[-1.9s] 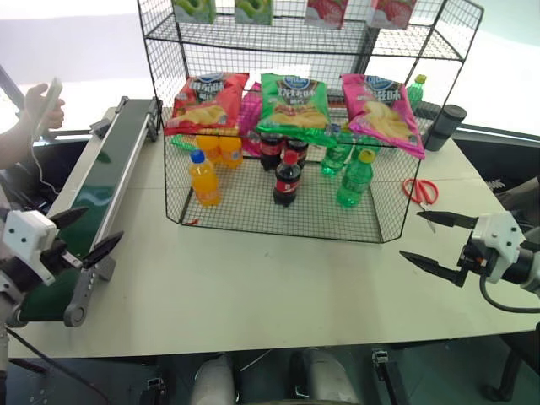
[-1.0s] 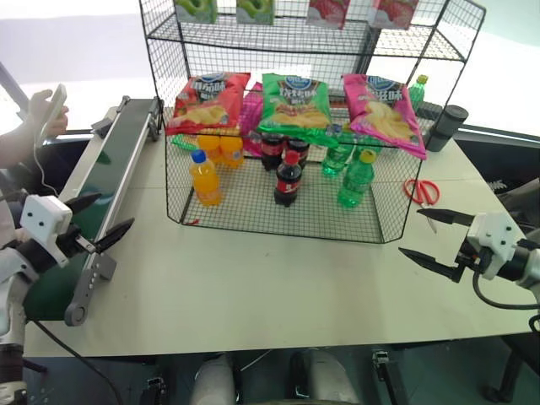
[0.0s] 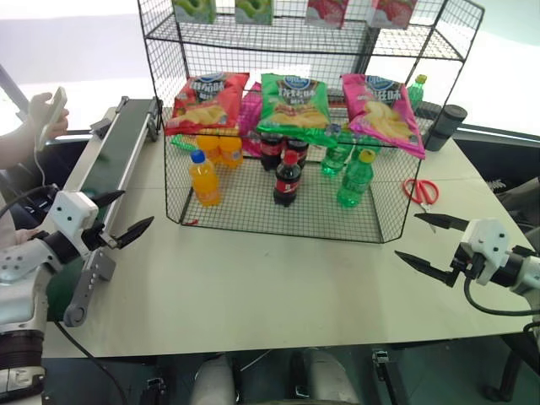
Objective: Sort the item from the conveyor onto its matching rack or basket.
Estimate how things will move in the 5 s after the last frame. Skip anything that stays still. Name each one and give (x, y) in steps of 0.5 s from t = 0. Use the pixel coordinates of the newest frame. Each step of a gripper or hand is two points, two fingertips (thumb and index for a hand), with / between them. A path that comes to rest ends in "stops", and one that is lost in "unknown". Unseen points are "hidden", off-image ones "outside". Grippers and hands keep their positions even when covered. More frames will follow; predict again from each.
pink chip bag: (382, 114) (382, 114) (382, 114) (382, 114) (381, 106) (133, 97) (87, 88) (124, 105) (124, 122) (114, 141) (102, 164)
white smartphone: (52, 117) (54, 118) (55, 118) (74, 114) (78, 113) hidden (27, 89) (29, 74) (35, 81) (38, 97) (36, 107)
left gripper: (126, 191)/(154, 216) (130, 200)/(158, 224) (131, 200)/(159, 224) (133, 199)/(161, 224) (134, 199)/(161, 224) (136, 200)/(163, 224) (136, 203)/(164, 228) (134, 208)/(162, 231) (125, 211)/(154, 232) (101, 217)/(132, 239) (54, 232)/(86, 263)
right gripper: (413, 215)/(394, 251) (412, 213)/(391, 250) (410, 215)/(391, 251) (409, 215)/(390, 251) (409, 215)/(390, 251) (408, 216)/(388, 251) (402, 215)/(384, 251) (393, 212)/(377, 248) (385, 209)/(369, 246) (356, 209)/(344, 247) (317, 215)/(311, 255)
hand on the left: (52, 94)/(68, 111) (55, 94)/(71, 112) (55, 97)/(71, 112) (75, 99)/(86, 109) (78, 98)/(93, 112) outside (19, 68)/(46, 82) (21, 53)/(42, 63) (30, 59)/(49, 71) (36, 73)/(55, 89) (38, 81)/(54, 99)
hand on the right: (34, 231)/(42, 232) (34, 230)/(40, 230) (80, 203)/(88, 199) (302, 113)/(311, 96) (359, 90)/(372, 73) (113, 45)/(129, 40) (67, 73)/(81, 67) (128, 100)/(138, 100) (71, 129)/(82, 124) (27, 194)/(37, 186) (26, 219)/(36, 213)

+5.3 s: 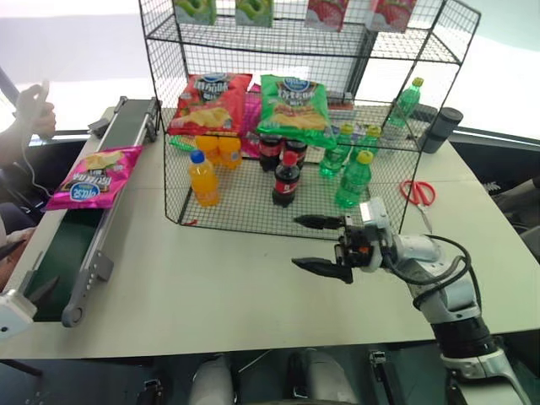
pink chip bag: (95, 178) (81, 208) (70, 232) (84, 220) (98, 207) (146, 217) (223, 223) (250, 226) (280, 221) (359, 164) (389, 125)
white smartphone: (35, 112) (34, 119) (33, 123) (32, 123) (32, 122) (36, 122) stops
left gripper: (26, 240)/(59, 277) (28, 239)/(59, 271) (36, 237)/(63, 266) (65, 226)/(81, 244) (95, 215)/(100, 222) (143, 219)/(145, 223) (204, 221)/(208, 225) (227, 221)/(232, 225) (226, 219)/(227, 228) (228, 195)/(236, 216) (241, 183)/(258, 210)
right gripper: (293, 219)/(291, 260) (296, 209)/(291, 248) (299, 209)/(292, 247) (302, 209)/(294, 248) (306, 210)/(297, 250) (304, 223)/(300, 259) (295, 241)/(295, 272) (284, 252)/(284, 268) (299, 252)/(297, 259) (371, 198)/(368, 205) (411, 145)/(406, 153)
hand on the left: (40, 86)/(53, 105) (40, 93)/(53, 112) (39, 97)/(51, 116) (38, 96)/(51, 116) (38, 95)/(51, 116) (43, 95)/(55, 116) (48, 98)/(59, 118) (46, 99)/(59, 117) (44, 96)/(60, 113) stops
hand on the right: (25, 235)/(35, 230) (25, 236)/(35, 230) (26, 232)/(36, 228) (28, 213)/(40, 213) (30, 194)/(44, 197) (25, 213)/(36, 212) (27, 231)/(37, 227) stops

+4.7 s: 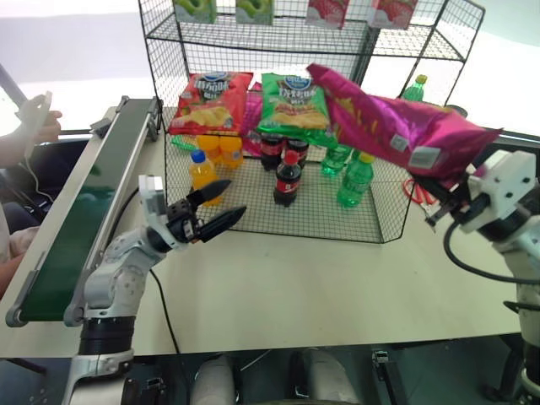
pink chip bag: (401, 129) (382, 122) (374, 106) (376, 101) (378, 114) (377, 118) (377, 109) (380, 107) (384, 107) (382, 105) (379, 101)
left gripper: (232, 181)/(247, 206) (247, 185)/(265, 212) (250, 182)/(272, 210) (249, 179)/(273, 207) (252, 182)/(275, 211) (256, 186)/(280, 216) (257, 189)/(282, 218) (259, 191)/(283, 220) stops
right gripper: (411, 165)/(408, 171) (410, 131)/(405, 141) (411, 106)/(402, 120) (413, 101)/(401, 117) (415, 114)/(402, 134) (414, 118)/(396, 145) (415, 113)/(403, 134) (415, 111)/(401, 136) (416, 114)/(398, 144) (401, 120)/(389, 140) (392, 122)/(389, 131)

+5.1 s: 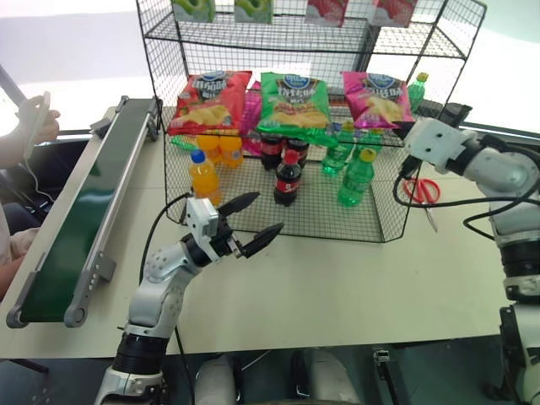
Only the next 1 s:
pink chip bag: (378, 100) (384, 103) (389, 108)
left gripper: (261, 193)/(284, 224) (262, 192)/(285, 223) (213, 191)/(236, 221)
right gripper: (391, 122)/(390, 128) (402, 116)/(385, 140) (388, 173)/(369, 208)

